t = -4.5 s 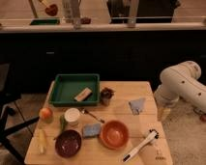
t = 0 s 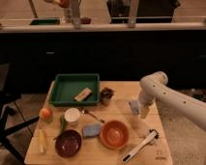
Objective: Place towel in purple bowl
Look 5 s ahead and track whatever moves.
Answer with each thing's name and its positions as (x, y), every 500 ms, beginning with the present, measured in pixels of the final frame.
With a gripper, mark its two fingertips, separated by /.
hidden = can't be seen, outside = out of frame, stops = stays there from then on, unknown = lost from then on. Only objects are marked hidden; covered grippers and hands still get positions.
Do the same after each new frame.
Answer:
robot's right gripper: (142, 118)/(138, 99) (141, 120)/(137, 102) (141, 122)/(137, 105) (144, 123)/(140, 104) (151, 119)/(147, 101) (145, 116)/(141, 99) (141, 116)/(136, 99) (138, 117)/(132, 100) (138, 115)/(131, 99) (137, 115)/(131, 99) (137, 114)/(133, 104)

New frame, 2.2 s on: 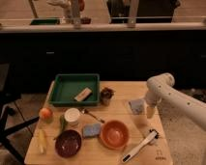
small blue-grey towel: (137, 106) (137, 107) (137, 107) (136, 107) (136, 108) (136, 108) (136, 109) (134, 109) (129, 110) (124, 111) (119, 112)
robot's right gripper: (148, 118)/(144, 100) (144, 116)/(139, 99) (139, 116)/(133, 99) (138, 116)/(131, 100) (138, 115)/(131, 99) (137, 114)/(131, 100) (135, 112)/(133, 106) (135, 108)/(134, 106) (135, 106)/(134, 104) (134, 104)/(133, 103) (131, 104)/(131, 102)

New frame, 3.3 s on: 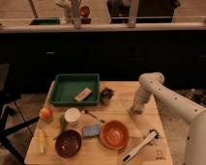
small blue-grey towel: (136, 109) (131, 110) (126, 111) (121, 111) (115, 112) (110, 113) (105, 114) (100, 115) (95, 116) (90, 117) (85, 117)
robot's right gripper: (134, 109)/(133, 107) (135, 106)/(134, 105) (134, 105)/(133, 103) (132, 104)/(132, 103) (129, 104)/(128, 103) (124, 105)/(123, 103) (118, 106)/(117, 105) (110, 109)/(109, 107) (100, 111)/(99, 110) (91, 114)/(90, 113) (84, 118)/(83, 116)

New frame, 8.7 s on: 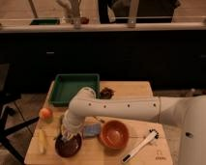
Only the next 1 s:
small blue-grey towel: (67, 136) (66, 140) (66, 143)
robot's right gripper: (65, 137)/(63, 136) (64, 140)/(63, 139) (63, 143)/(62, 142)

